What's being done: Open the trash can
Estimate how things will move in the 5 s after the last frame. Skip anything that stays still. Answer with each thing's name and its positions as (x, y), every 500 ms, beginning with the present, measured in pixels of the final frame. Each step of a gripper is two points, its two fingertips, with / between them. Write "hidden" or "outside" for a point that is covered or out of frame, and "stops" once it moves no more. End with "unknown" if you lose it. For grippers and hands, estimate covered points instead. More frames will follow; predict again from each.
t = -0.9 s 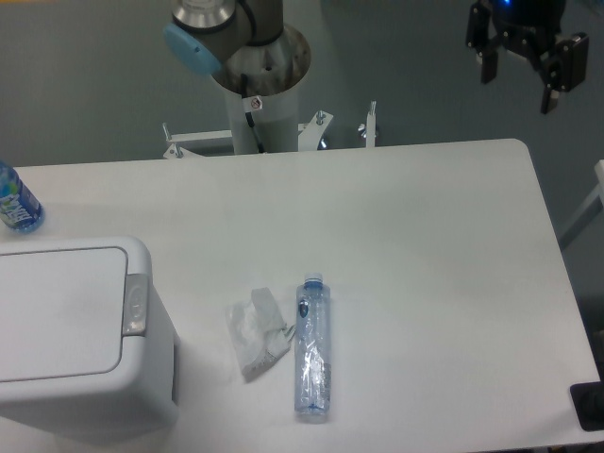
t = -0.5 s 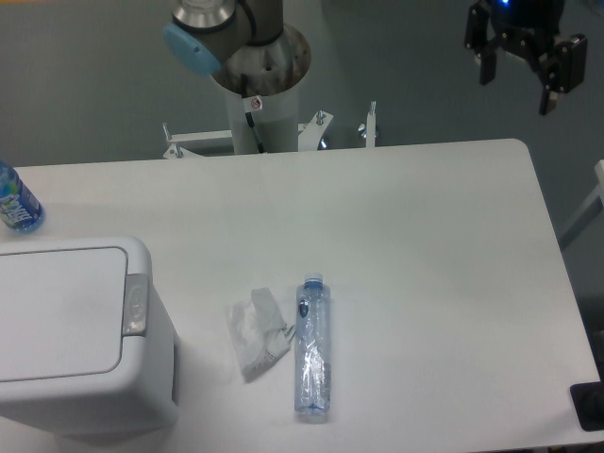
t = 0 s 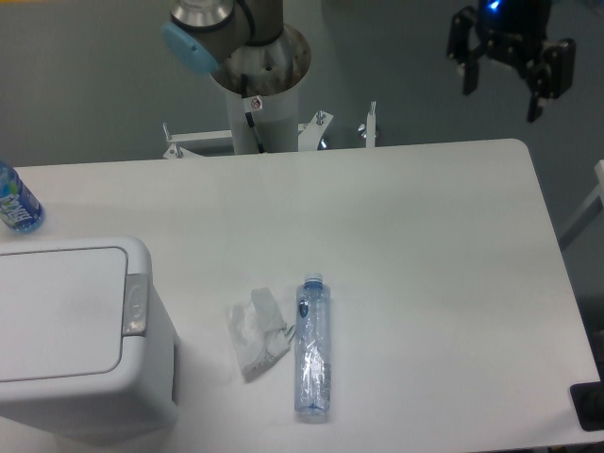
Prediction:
gripper: (533, 116)/(473, 90) (485, 151)/(413, 139) (407, 194)/(334, 188) (326, 255)/(251, 255) (266, 293)/(189, 289) (234, 310)/(157, 303) (223, 314)/(147, 307) (220, 315)/(144, 308) stops

